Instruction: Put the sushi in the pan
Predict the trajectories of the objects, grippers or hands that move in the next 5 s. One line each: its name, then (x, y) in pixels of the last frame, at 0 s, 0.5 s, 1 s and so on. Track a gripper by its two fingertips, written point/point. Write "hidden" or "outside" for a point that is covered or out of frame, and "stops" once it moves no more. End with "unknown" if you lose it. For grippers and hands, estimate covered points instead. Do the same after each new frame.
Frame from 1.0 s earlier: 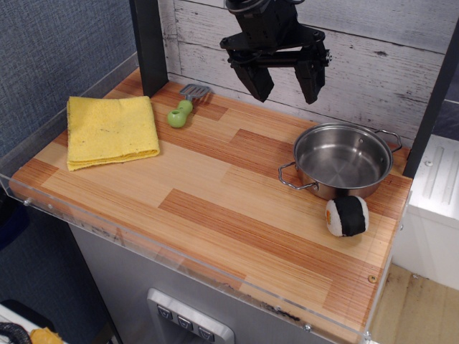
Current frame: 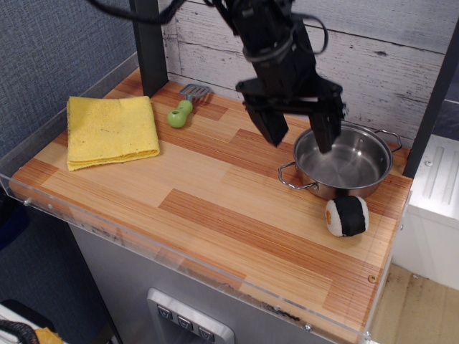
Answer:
black and white sushi roll: (347, 216) (347, 216) (347, 216) (349, 216) (349, 216) (347, 221) (352, 187) (359, 162) (366, 136) (358, 142) (348, 154)
black robot gripper: (276, 146)/(325, 153) (290, 182)/(341, 195) (310, 219)/(361, 240) (314, 223)/(361, 247) (320, 224)/(358, 244) (323, 230)/(351, 244) (326, 197)/(354, 209) (334, 173)/(362, 183) (343, 148)/(370, 158) (335, 153)/(362, 162) (326, 163)/(351, 173)

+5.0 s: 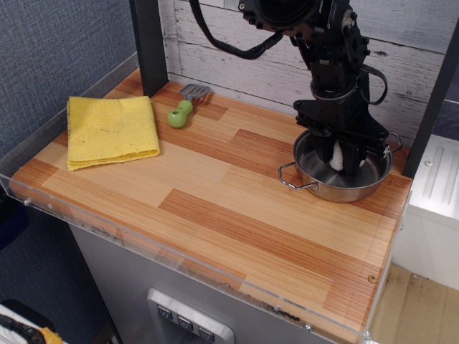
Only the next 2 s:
black robot gripper: (326, 163)/(351, 173) (320, 165)/(356, 179) (315, 167)/(361, 184) (323, 129)/(373, 144) (316, 103)/(369, 117)

